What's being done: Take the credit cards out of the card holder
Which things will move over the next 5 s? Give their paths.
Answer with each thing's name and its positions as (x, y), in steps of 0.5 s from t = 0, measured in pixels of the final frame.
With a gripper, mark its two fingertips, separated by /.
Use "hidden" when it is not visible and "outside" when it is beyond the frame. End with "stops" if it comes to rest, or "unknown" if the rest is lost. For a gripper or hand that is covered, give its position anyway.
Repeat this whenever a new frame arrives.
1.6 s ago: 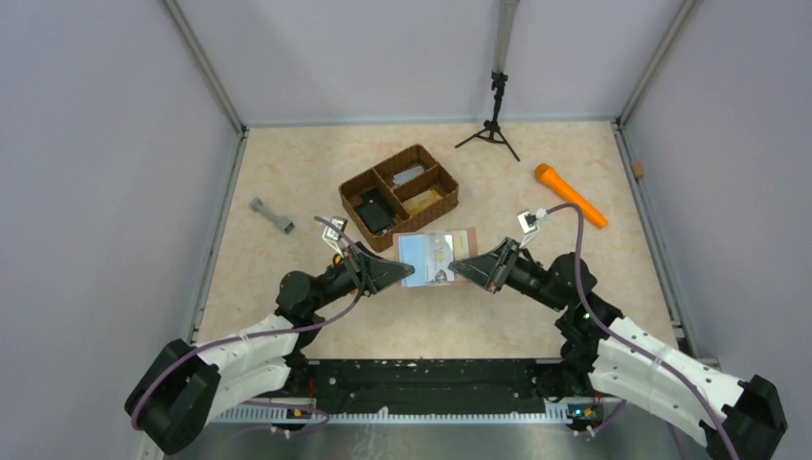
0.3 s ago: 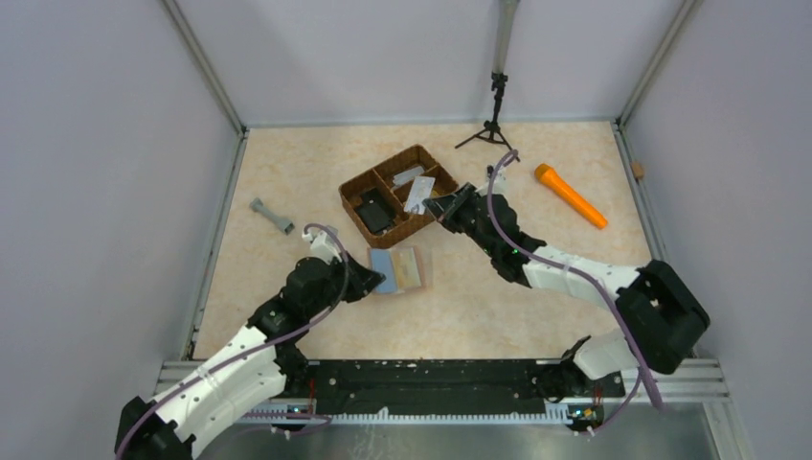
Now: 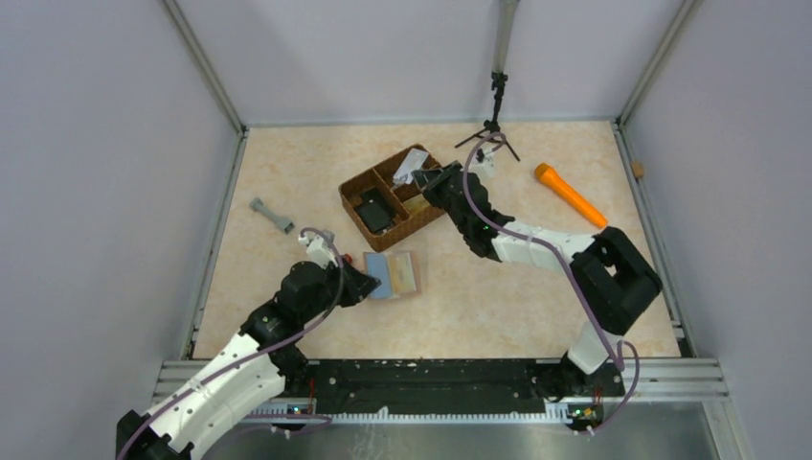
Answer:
brown card holder: (391, 274) (389, 277) (386, 279) (392, 277) (402, 272) (412, 266) (420, 262) (422, 267) (424, 271) stops
gold credit card: (401, 273) (398, 276) (395, 279) (401, 276) (412, 271) (426, 264) (437, 260) (438, 264) (440, 268) (439, 270) (433, 274)
robot's left gripper: (378, 281)/(379, 281) (374, 285)/(375, 284) (372, 285)/(373, 285) (371, 286)/(373, 286) (380, 279)/(382, 279) (397, 277)/(398, 277) (403, 271)/(403, 271) (405, 274)/(405, 274) (403, 279)/(403, 279) stops
robot's right gripper: (415, 172)/(415, 172) (407, 167)/(407, 167) (405, 164)/(408, 169) (408, 161)/(415, 175) (420, 200)/(431, 210) (439, 256)/(448, 253) (449, 267)/(461, 266) (454, 271)/(454, 271) stops

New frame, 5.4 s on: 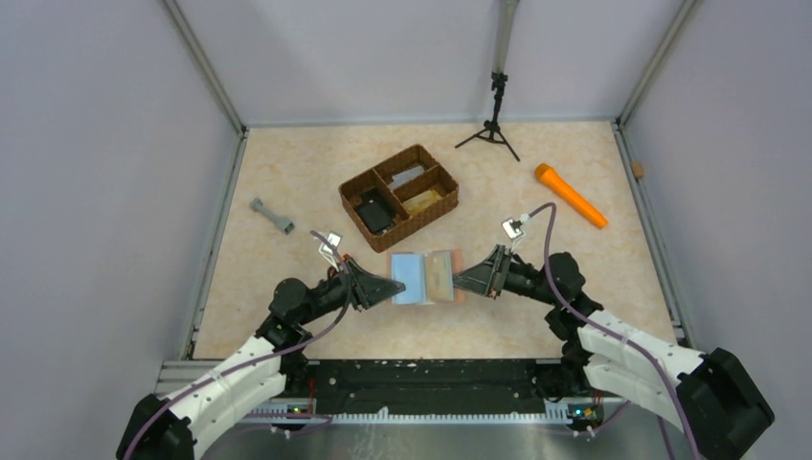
gold credit card: (439, 277) (436, 277) (434, 278) (431, 278) (427, 280) (424, 281) (421, 280) (417, 281) (417, 282) (423, 280) (428, 279)
robot's left gripper: (404, 285)/(404, 285) (411, 287)/(411, 287) (415, 284)/(415, 284) (418, 285)/(418, 286) (420, 287)/(420, 287) (416, 283)/(422, 288) (418, 287)/(418, 287) (407, 282)/(408, 282) (409, 283)/(410, 283) (416, 285)/(416, 285) (422, 283)/(422, 283)
robot's right gripper: (449, 279)/(450, 279) (437, 282)/(439, 282) (431, 288)/(437, 286) (430, 288)/(440, 285) (435, 286)/(436, 286) (437, 286)/(437, 286) (434, 287)/(438, 287) (447, 278)/(464, 275) (428, 281)/(435, 277) (425, 280)/(438, 279) (447, 277)/(454, 276)

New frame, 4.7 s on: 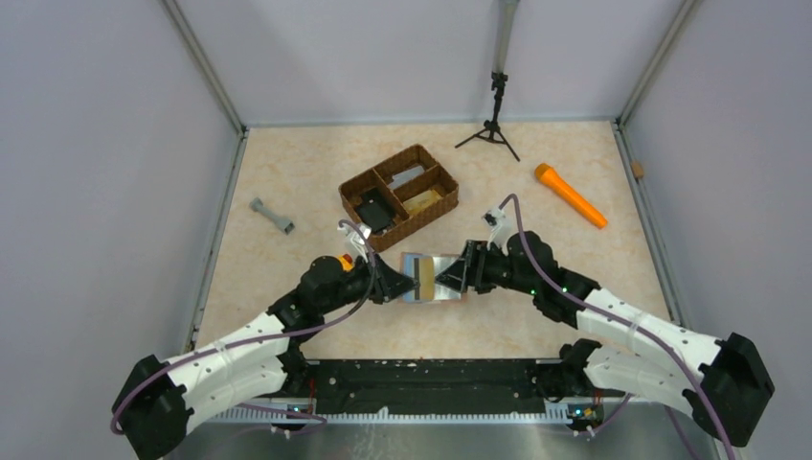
brown card holder: (433, 278) (439, 278) (441, 278) (441, 277) (441, 276) (438, 277) (427, 271) (371, 244) (359, 238) (349, 232) (340, 228)
gold credit card: (426, 278) (430, 280) (433, 279) (434, 278) (434, 277) (433, 277) (445, 269) (448, 241) (440, 225) (433, 210) (425, 196)
robot's left gripper: (418, 283)/(419, 283) (423, 284)/(423, 284) (424, 284)/(425, 284) (425, 284)/(425, 284) (419, 284)/(419, 284) (419, 286)/(419, 286) (412, 282)/(412, 282) (362, 259)/(362, 259) (327, 249)/(327, 249) (320, 240)/(320, 240) (331, 240)/(331, 240)
robot's right gripper: (437, 278)/(451, 276) (443, 281)/(448, 280) (439, 283)/(443, 282) (443, 282)/(443, 282) (447, 278)/(447, 278) (440, 283)/(441, 283) (452, 276)/(452, 276) (455, 249)/(455, 249) (453, 215)/(453, 215) (437, 192)/(437, 192) (428, 188)/(428, 188)

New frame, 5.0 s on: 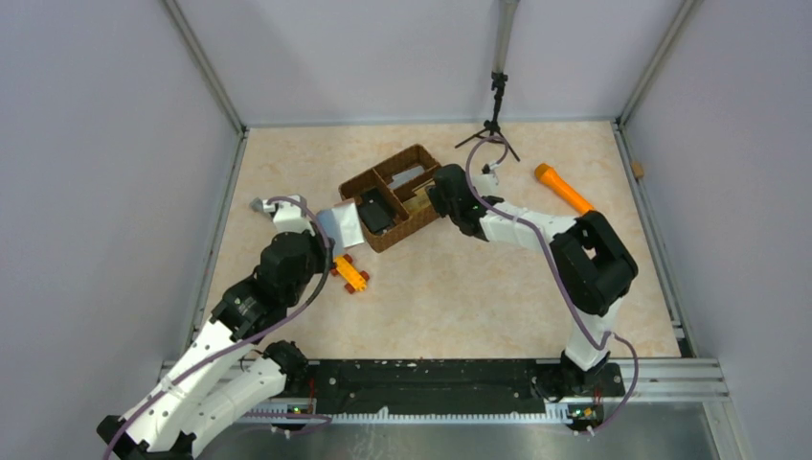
brown card holder: (340, 227) (348, 229) (394, 240) (438, 240) (439, 241) (441, 241) (444, 242) (447, 244) (443, 247) (438, 251) (438, 252)
robot's left gripper: (331, 240)/(331, 240) (339, 241)/(339, 241) (383, 248)/(383, 248) (425, 247)/(426, 247) (440, 246)/(441, 246) (439, 247)/(439, 247) (441, 248)/(441, 248) (435, 244)/(434, 243) stops
robot's right gripper: (428, 188)/(428, 188) (431, 181)/(439, 195) (459, 208)/(473, 211) (457, 239)/(467, 235) (453, 245)/(461, 240) (450, 247)/(458, 241) (451, 250)/(451, 248) stops

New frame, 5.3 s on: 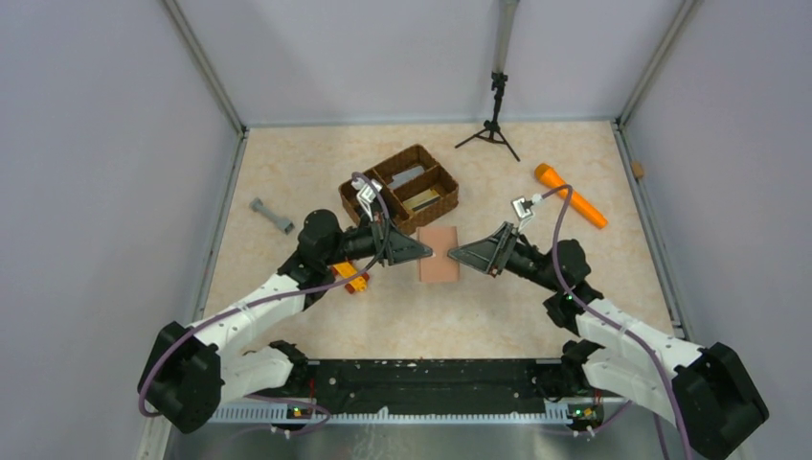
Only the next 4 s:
brown card holder: (438, 254) (440, 257) (451, 270) (452, 271) (447, 263) stops
robot's left gripper: (431, 251)/(431, 251) (433, 254)/(433, 254) (441, 264)/(441, 264) (454, 260)/(456, 259) (404, 237)/(432, 238) (301, 214)/(336, 202) (276, 224)/(311, 213) (268, 212)/(303, 203) (280, 229)/(314, 224)
robot's right gripper: (450, 251)/(451, 252) (451, 240)/(452, 240) (465, 232)/(482, 234) (479, 248)/(501, 250) (505, 237)/(534, 239) (543, 207)/(574, 216) (554, 214)/(588, 220) (549, 224)/(575, 228) (540, 222)/(574, 224)

